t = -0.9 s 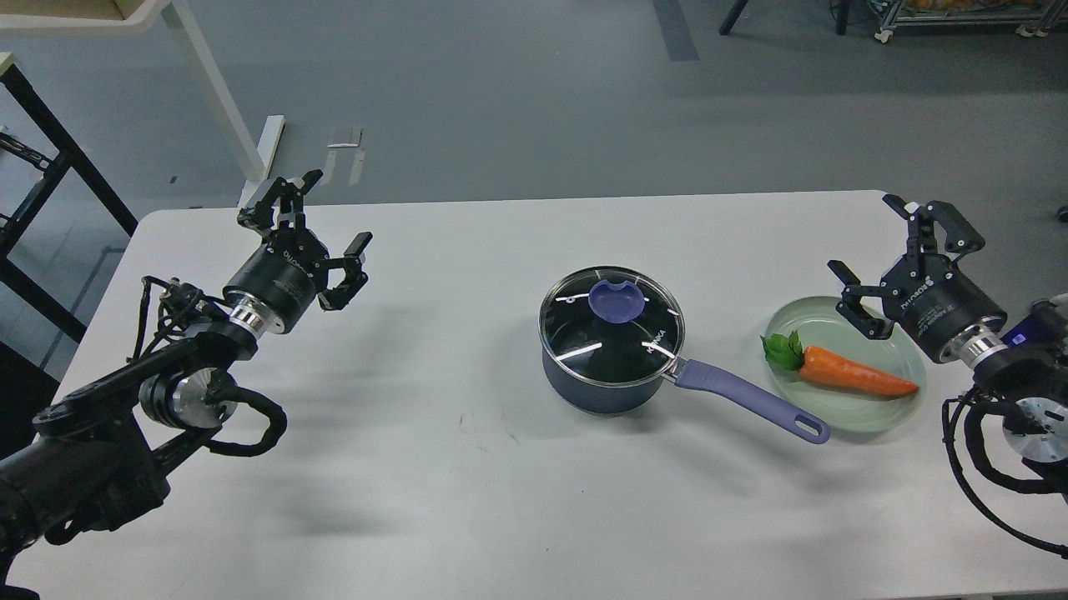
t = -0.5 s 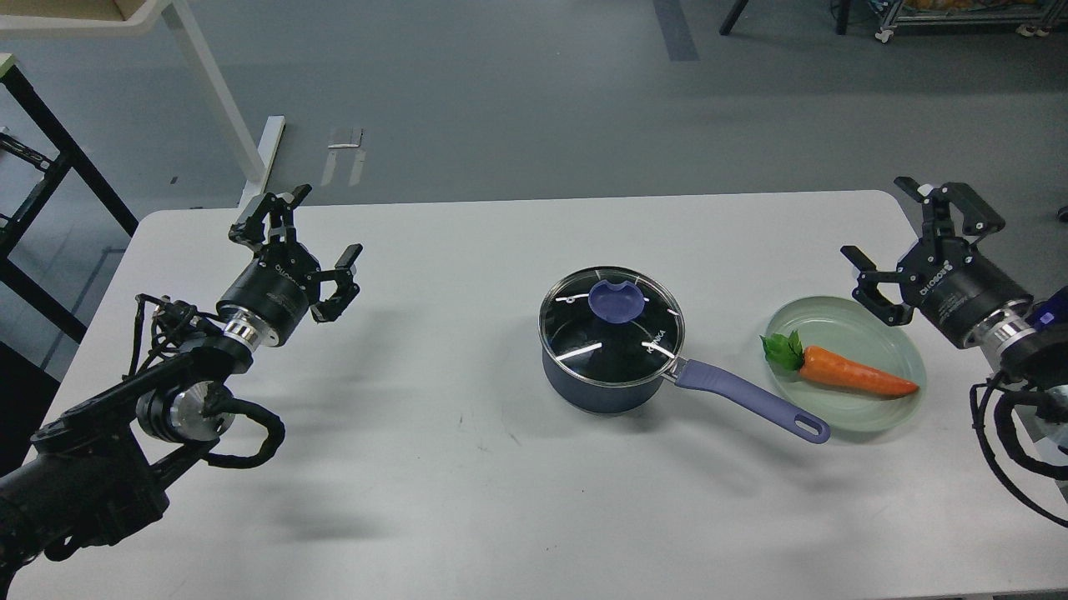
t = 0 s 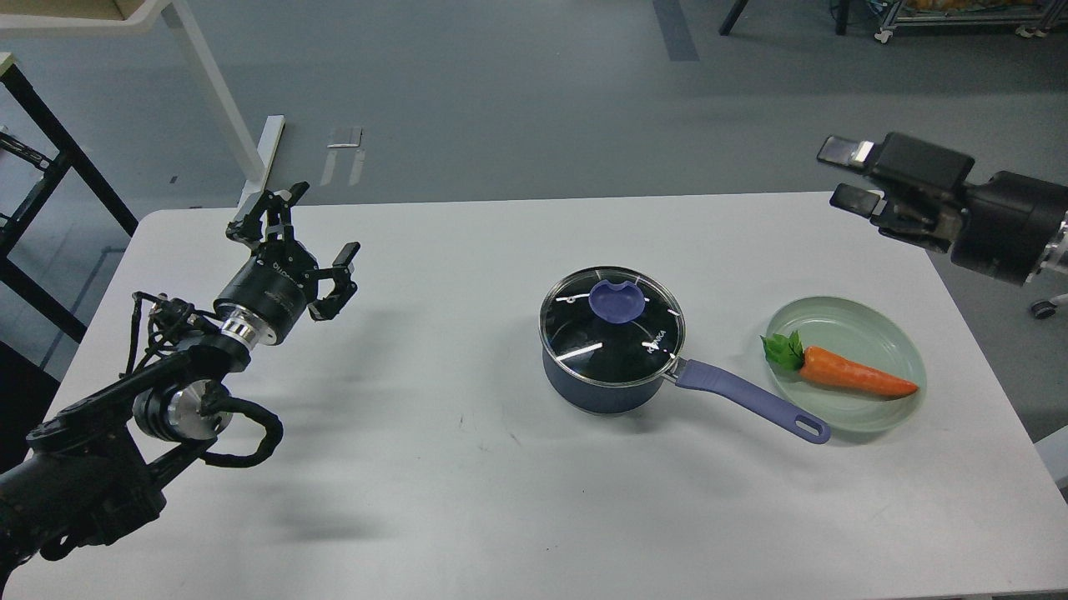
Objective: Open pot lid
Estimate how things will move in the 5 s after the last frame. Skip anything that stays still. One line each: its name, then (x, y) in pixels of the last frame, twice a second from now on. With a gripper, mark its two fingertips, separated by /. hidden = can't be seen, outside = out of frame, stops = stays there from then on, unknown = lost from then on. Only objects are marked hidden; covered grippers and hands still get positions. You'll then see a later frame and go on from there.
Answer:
glass lid with blue knob: (612, 325) (612, 325) (612, 325) (612, 325) (609, 328) (611, 329) (613, 330) (619, 330) (619, 330) (619, 330) (534, 300)
robot's left gripper: (299, 186)/(347, 240) (299, 186)/(348, 239) (294, 185)/(343, 239) (294, 184)/(343, 238) (269, 155)/(311, 214) (429, 142)/(394, 161) (620, 299)/(587, 240) (653, 327)/(622, 266) (650, 331)/(618, 273) (645, 319)/(630, 293) (593, 289)/(582, 269)
robot's right gripper: (809, 168)/(826, 202) (759, 393)/(791, 340) (738, 430)/(758, 385) (739, 424)/(750, 399) (743, 417)/(751, 398) (742, 417)/(751, 398) (745, 418)/(753, 399) stops

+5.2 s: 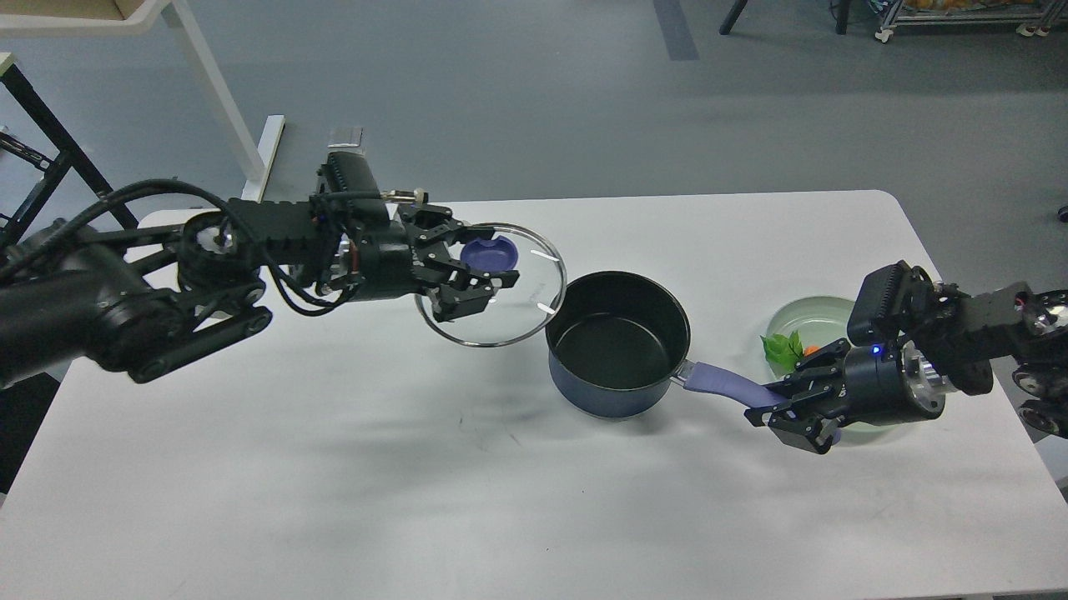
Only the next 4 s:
glass lid with blue knob: (491, 285) (349, 355) (307, 390) stops
robot's left gripper: (516, 268)/(504, 248) (361, 335)/(347, 316) (321, 374)/(301, 352) (324, 392)/(283, 348) (324, 236)/(284, 245) (256, 119)/(290, 182) (243, 113)/(290, 176) (242, 114)/(289, 176) (254, 140)/(305, 198)
robot's right gripper: (751, 418)/(760, 399) (747, 418)/(756, 399) (747, 419)/(756, 399) (750, 418)/(759, 398) (751, 417)/(761, 396) (749, 420)/(765, 388) (761, 320)/(802, 291) (884, 87)/(870, 158) (865, 153)/(814, 221)

